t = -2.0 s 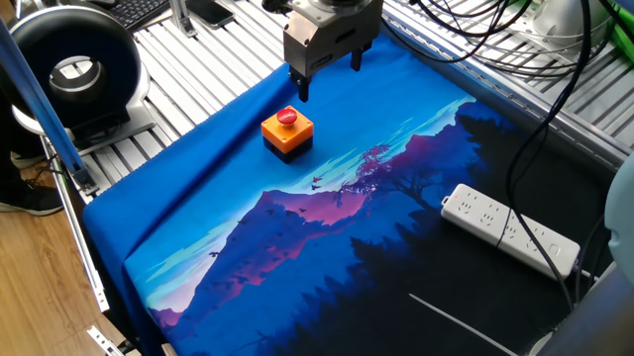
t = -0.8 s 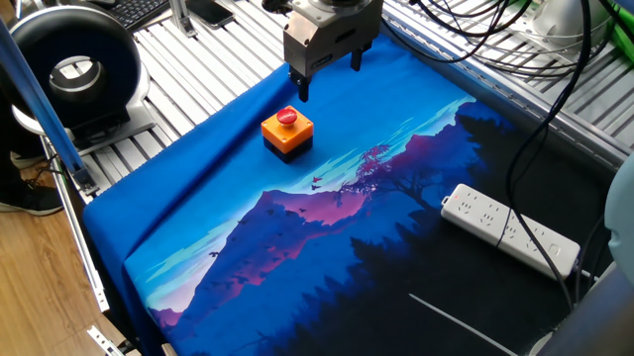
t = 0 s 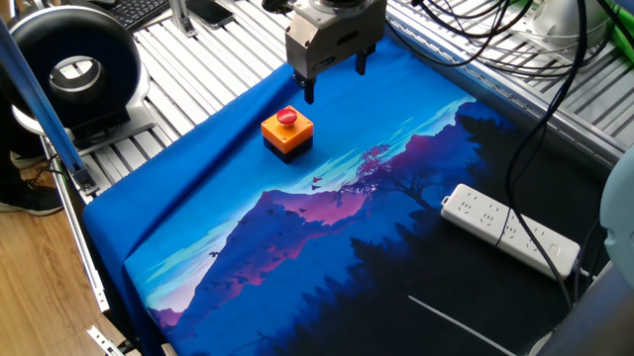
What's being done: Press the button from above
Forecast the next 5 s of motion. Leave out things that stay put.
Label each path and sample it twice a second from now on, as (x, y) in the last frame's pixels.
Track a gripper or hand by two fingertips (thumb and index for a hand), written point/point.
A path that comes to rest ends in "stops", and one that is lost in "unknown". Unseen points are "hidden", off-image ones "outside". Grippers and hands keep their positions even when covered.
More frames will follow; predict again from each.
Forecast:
gripper: (336, 88)/(339, 86) (342, 87)/(345, 85) (343, 86)/(346, 84) (344, 86)/(347, 85) (343, 86)/(347, 84) (343, 87)/(346, 85) (336, 80)/(339, 78) (331, 75)/(334, 73) (326, 79)/(329, 77) (315, 89)/(318, 88) (312, 97)/(316, 96)

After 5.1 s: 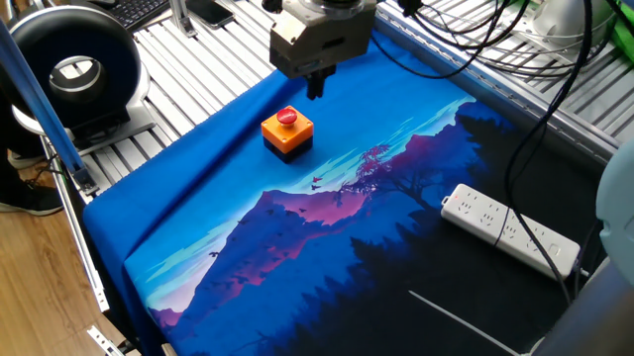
gripper: (314, 97)/(317, 96) (323, 89)/(327, 87) (312, 81)/(316, 79) (301, 68)/(305, 67) (293, 71)/(296, 70) (295, 87)/(298, 86) (287, 87)/(290, 86) (281, 82)/(284, 81) (287, 82)/(290, 81) (293, 82)/(296, 81) (300, 85)/(303, 84)

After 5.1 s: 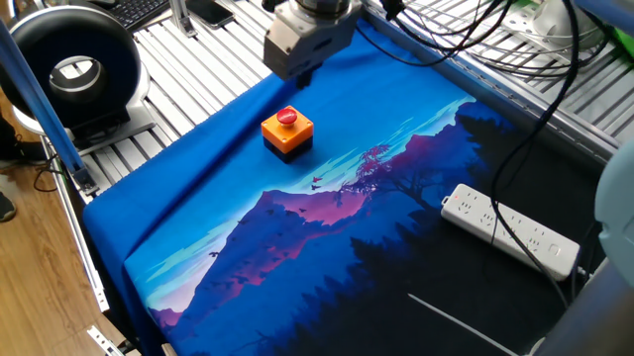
gripper: (303, 86)/(305, 84) (315, 90)/(318, 89) (315, 92)/(318, 90) (305, 90)/(309, 89) (282, 81)/(286, 80) (282, 78)/(286, 78) (269, 75)/(272, 74) (263, 85)/(266, 84) (264, 90)/(267, 89) (278, 91)/(280, 90) (284, 93)/(287, 92)

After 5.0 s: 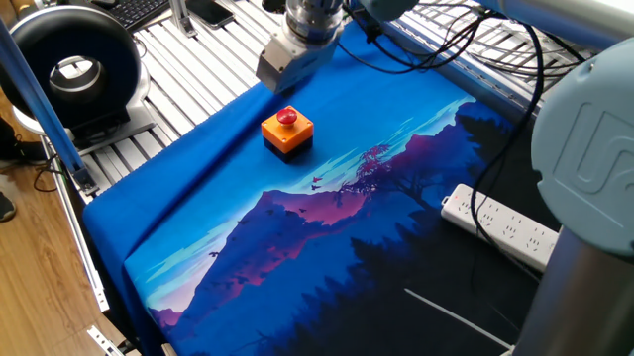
orange box with red button: (287, 134) (287, 134) (287, 134) (287, 134) (287, 134) (296, 139) (307, 145) stops
gripper: (284, 94)/(286, 92) (278, 100)/(281, 99) (274, 104)/(277, 103) (275, 110)/(278, 109) (274, 114)/(277, 113) (274, 116)/(277, 114) (278, 110)/(280, 109) (278, 79)/(281, 78) (283, 61)/(286, 60) (291, 58)/(294, 57) (297, 65)/(300, 64)

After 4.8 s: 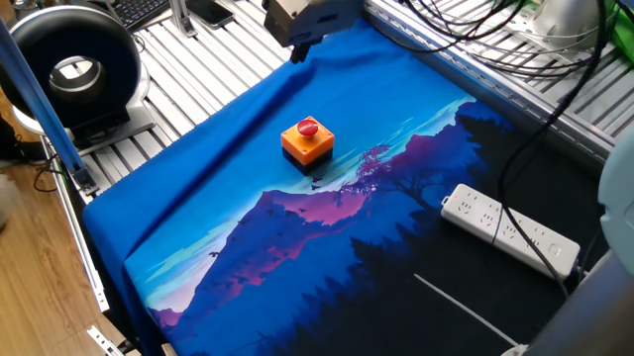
orange box with red button: (307, 145) (307, 145) (307, 145) (307, 145) (302, 143) (295, 141) (288, 138) stops
human hand: outside outside outside (228, 135)/(258, 161) outside outside outside outside (147, 3)/(135, 10) (151, 2)/(140, 8) outside
gripper: (296, 61)/(299, 60) (295, 73)/(298, 72) (289, 84)/(292, 83) (291, 87)/(294, 86) (294, 70)/(297, 68) (287, 63)/(290, 62) (278, 65)/(281, 64) (277, 67)/(280, 66) stops

